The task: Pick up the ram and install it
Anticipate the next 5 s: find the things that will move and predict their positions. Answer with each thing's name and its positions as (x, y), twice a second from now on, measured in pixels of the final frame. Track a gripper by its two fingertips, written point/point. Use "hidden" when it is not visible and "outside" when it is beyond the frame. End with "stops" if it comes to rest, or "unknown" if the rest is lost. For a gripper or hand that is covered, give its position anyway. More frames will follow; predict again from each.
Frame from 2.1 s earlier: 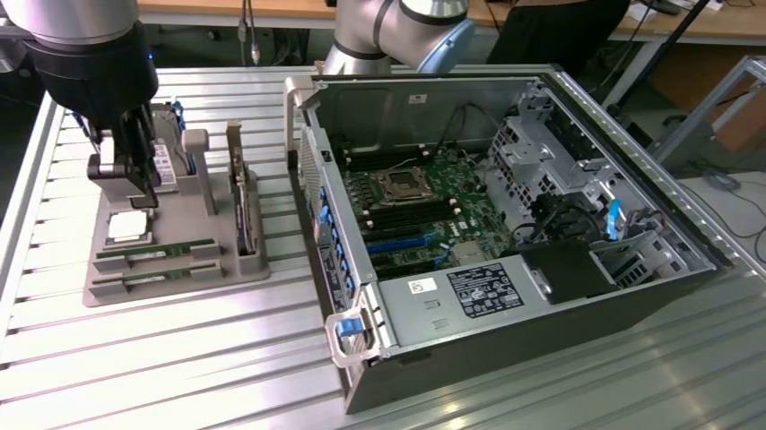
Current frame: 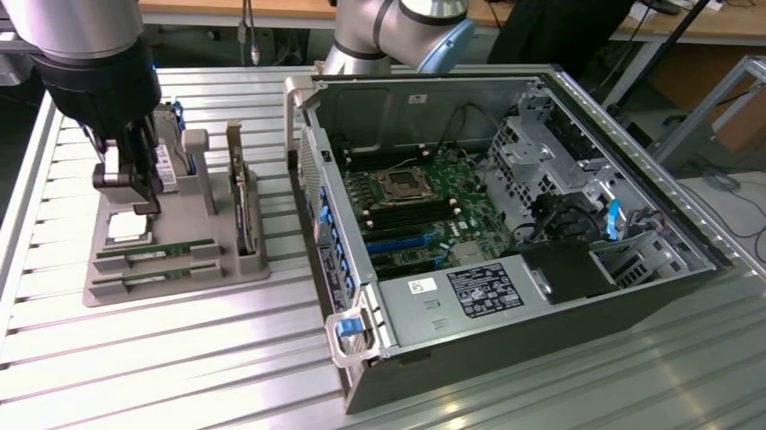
robot gripper: (148, 214)/(148, 208) (149, 215)/(149, 209) (150, 216)/(150, 210) (151, 217)/(151, 211) (151, 219)/(151, 213) (151, 220)/(151, 214) (152, 222)/(152, 216) (152, 224)/(152, 218) stops

